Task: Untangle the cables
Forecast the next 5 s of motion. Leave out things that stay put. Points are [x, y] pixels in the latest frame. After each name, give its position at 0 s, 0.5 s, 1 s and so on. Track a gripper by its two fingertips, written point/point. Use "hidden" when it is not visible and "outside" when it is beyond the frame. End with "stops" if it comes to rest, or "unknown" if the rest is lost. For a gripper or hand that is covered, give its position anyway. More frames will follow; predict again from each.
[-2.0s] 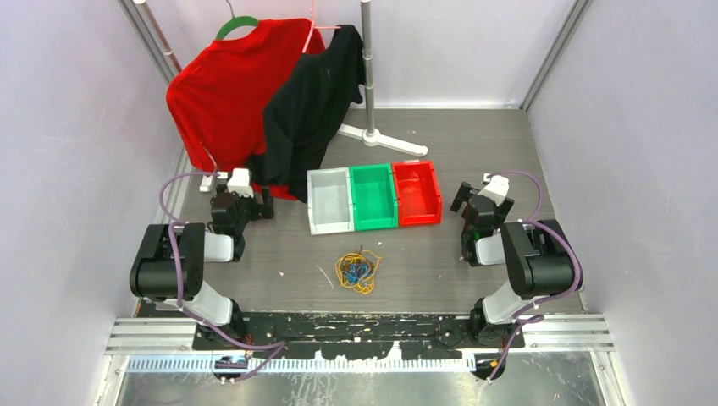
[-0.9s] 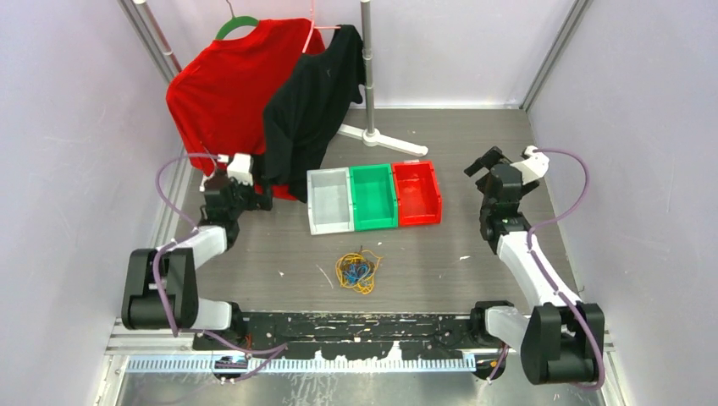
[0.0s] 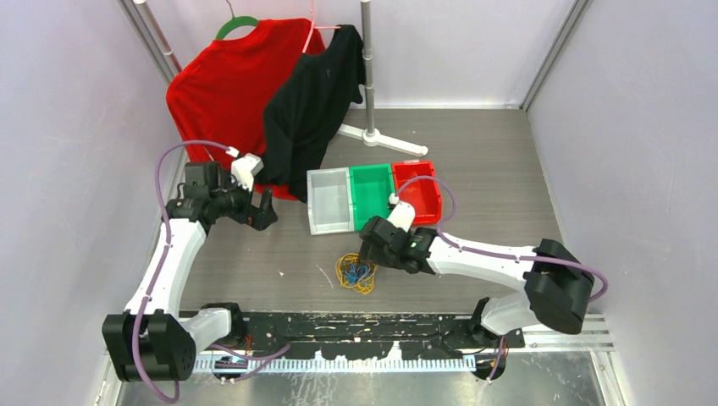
yellow cable: [357, 270] [357, 270] [357, 270] [356, 267] [351, 259] [346, 251] [338, 249] [330, 250] [321, 247] [313, 242] [303, 225]
yellow cable: [356, 275] [356, 275] [356, 275] [355, 273] [355, 268] [355, 264] [350, 263] [344, 267] [336, 270] [332, 276] [327, 276]
yellow cable: [359, 276] [359, 276] [359, 276] [358, 274] [357, 268] [358, 263] [354, 262] [347, 266] [339, 270] [334, 276] [330, 276]
blue cable: [357, 271] [357, 271] [357, 271] [356, 270] [354, 265] [355, 258] [351, 259] [345, 263] [339, 265] [335, 269] [331, 268]
thin brown cable: [360, 267] [360, 267] [360, 267] [359, 266] [357, 263] [357, 258] [352, 258] [346, 262] [338, 267] [333, 275] [330, 276]
left gripper: [268, 190]/[248, 179] [267, 193]/[248, 182] [266, 190]/[247, 178] [265, 187]/[246, 177] [271, 199]/[255, 185] [289, 231]/[278, 208] [301, 246]/[294, 218] [304, 238]/[299, 216] [306, 224]/[304, 217] [306, 211]/[306, 207] [302, 189]/[301, 185]
right gripper: [361, 257]/[369, 262] [360, 251]/[368, 258] [361, 251]/[368, 257] [363, 245]/[367, 248] [354, 230]/[357, 233] [324, 218]/[325, 222] [303, 212]/[304, 216] [295, 215]/[296, 218] [298, 221]/[304, 228] [317, 244]/[339, 257] [315, 248]/[339, 263]

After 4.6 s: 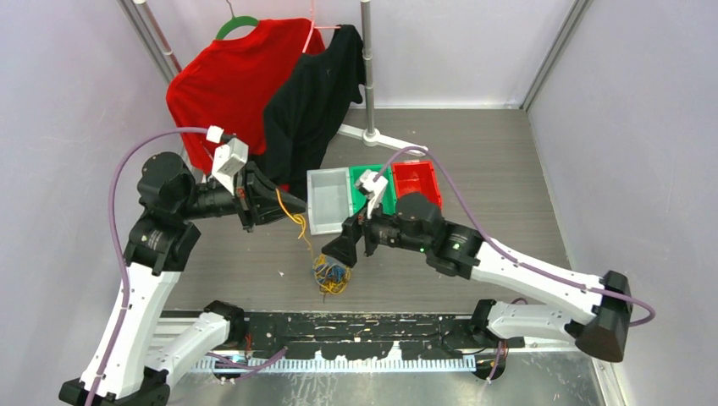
yellow cable: [311, 240] [300, 219] [289, 197] [276, 172] [245, 128] [215, 93] [224, 109] [266, 118] [260, 127] [195, 139] [232, 136]
yellow cable: [331, 278] [326, 275] [321, 272] [315, 269] [318, 263] [321, 260] [336, 259] [355, 254] [366, 253] [363, 259] [363, 260]
yellow cable: [333, 278] [329, 275] [324, 273] [320, 270] [323, 265] [326, 264] [344, 263] [367, 254] [384, 253] [388, 269] [388, 267]
blue cable: [334, 270] [330, 267] [326, 263] [322, 261] [337, 263] [346, 265] [340, 250] [347, 243] [356, 243] stops
thin brown cable: [332, 277] [329, 275] [326, 273] [323, 271] [330, 265] [334, 263] [340, 254] [352, 248] [361, 247] stops
left gripper: [306, 207]/[306, 204] [300, 181]/[300, 177] [294, 155]/[293, 150] [283, 122]/[281, 116] [230, 39]/[223, 29] [158, 4]/[144, 2] [94, 0]/[73, 0] [96, 0]/[77, 0] [97, 0]/[81, 0] [94, 0]/[81, 0] [174, 3]/[164, 3]
right gripper: [322, 250]/[349, 266] [312, 247]/[335, 261] [303, 244]/[321, 257] [295, 243]/[310, 255] [301, 250]/[314, 261] [311, 253]/[321, 262] [344, 252]/[350, 259] [375, 241]/[379, 247] [383, 236]/[391, 243] [346, 245]/[367, 257] [296, 250]/[328, 261]

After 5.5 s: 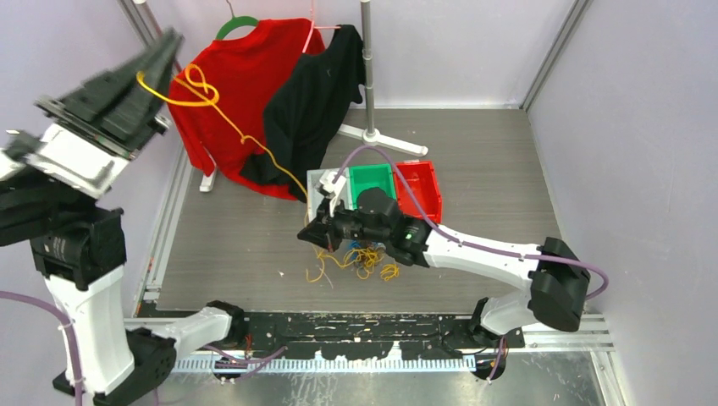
yellow cable: [247, 150] [300, 226] [321, 269] [315, 279] [309, 280] [309, 279] [306, 274] [302, 267] [301, 256] [305, 212] [277, 184]
yellow cable: [363, 260] [363, 260] [363, 260] [363, 260] [363, 260] [363, 260] [363, 261] [363, 261] [355, 262] [331, 260] [333, 274]
blue cable: [358, 243] [358, 243] [358, 243] [358, 243] [358, 243] [358, 243] [356, 244] [355, 246] [351, 246] [342, 248] [340, 260]
thin brown cable: [361, 250] [361, 250] [361, 250] [361, 250] [361, 250] [361, 250] [361, 251] [360, 251] [356, 252] [342, 253] [347, 270]
left gripper: [183, 37]/[173, 28] [262, 169]/[259, 161] [305, 230]/[304, 224] [312, 237]/[311, 232] [311, 231]/[310, 227] [312, 229]/[310, 225] [310, 222]/[309, 218] [309, 210]/[307, 206] [302, 194]/[301, 190] [279, 155]/[277, 148] [232, 104]/[227, 95]
right gripper: [297, 236]/[305, 240] [309, 244]/[313, 248] [306, 249]/[308, 253] [301, 249]/[302, 253] [297, 246]/[299, 249] [297, 243]/[298, 247] [296, 245]/[297, 248] [295, 247]/[296, 250] [293, 241]/[294, 244] [304, 242]/[305, 245] [313, 250]/[325, 257]

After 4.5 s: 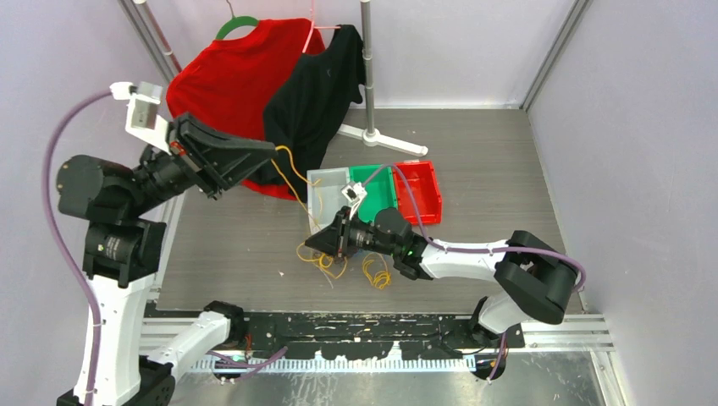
yellow cable: [305, 209] [274, 182] [264, 167] [284, 171] [292, 176] [313, 160] [387, 135] [433, 148] [430, 171] [423, 191] [421, 199]
yellow cable: [329, 260] [333, 275] [335, 282] stops
blue cable: [341, 248] [339, 261] stops
thin brown cable: [341, 253] [347, 272] [351, 278] stops
left gripper: [277, 151]/[275, 145] [228, 100]/[222, 91] [220, 89]/[214, 78] [249, 107]/[244, 96] [259, 119]/[256, 110] [268, 151]/[261, 129] [290, 210]/[276, 166] [284, 234]/[269, 190] stops
right gripper: [305, 242]/[306, 246] [314, 250]/[327, 258] [315, 244]/[337, 258] [300, 223]/[323, 210] [292, 205]/[303, 185] [325, 172]/[327, 168] [400, 127]/[400, 123] [430, 128]/[430, 123] [422, 143]/[422, 138] [409, 170]/[411, 166] [409, 182]/[410, 178]

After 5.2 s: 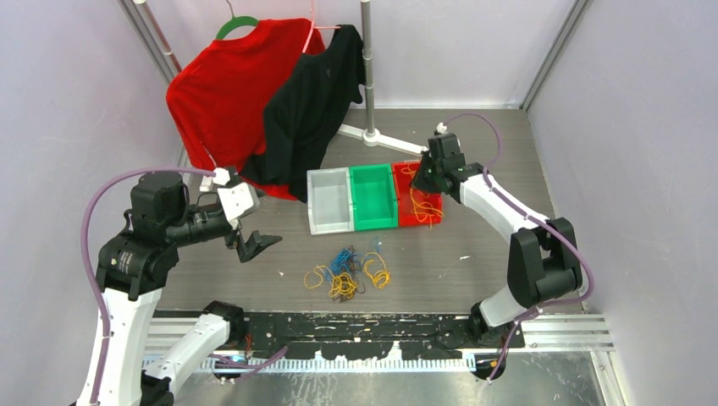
left gripper: [282, 238]/[266, 194] [282, 238]/[266, 194] [282, 238]/[266, 194] [282, 238]/[266, 194] [282, 239]/[266, 195] [282, 240]/[266, 196] [282, 247]/[266, 204] [289, 258]/[275, 225] [270, 223]/[248, 205] [272, 228]/[250, 207] [286, 257]/[268, 222]
right gripper: [412, 185]/[413, 181] [409, 176]/[417, 177] [408, 160]/[420, 163] [416, 192]/[427, 195] [420, 216]/[430, 218] [418, 207]/[425, 209] [398, 203]/[407, 205] [350, 228]/[362, 239] [324, 265]/[336, 268] [318, 268]/[325, 268] [316, 252]/[319, 254]

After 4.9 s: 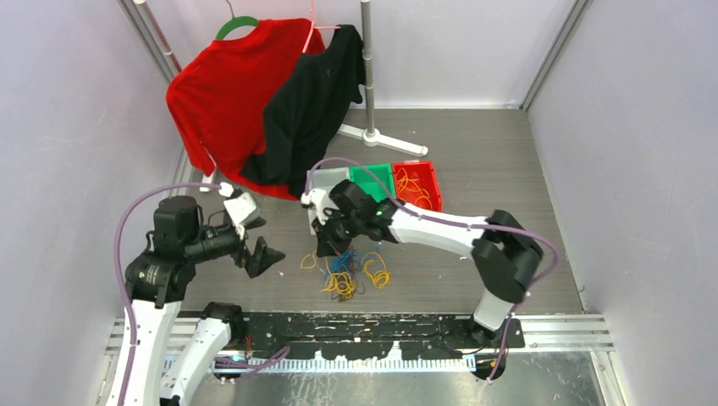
yellow cable: [332, 277] [321, 270] [318, 269] [306, 253] [293, 233] [285, 223] [277, 216] [260, 202] [234, 196] [205, 202] [177, 208]
thin brown cable: [352, 277] [352, 277] [351, 276] [344, 272] [336, 268] [333, 267] [333, 266] [333, 266] [332, 268] [330, 271] [327, 274]
left gripper: [285, 256]/[266, 221] [295, 268]/[284, 234] [300, 254]/[290, 233] [293, 225]/[286, 211] [284, 192]/[281, 185] [277, 175]/[275, 169] [267, 171]/[263, 164] [235, 149]/[230, 140] outside outside outside
right gripper: [319, 253]/[322, 256] [296, 237]/[298, 240] [278, 232]/[280, 236] [287, 242]/[299, 249] [301, 256]/[325, 265] [286, 274]/[315, 283] [291, 266]/[315, 277] [302, 265]/[321, 275] [313, 267]/[329, 277] [320, 268]/[335, 278] [328, 269]/[341, 279]

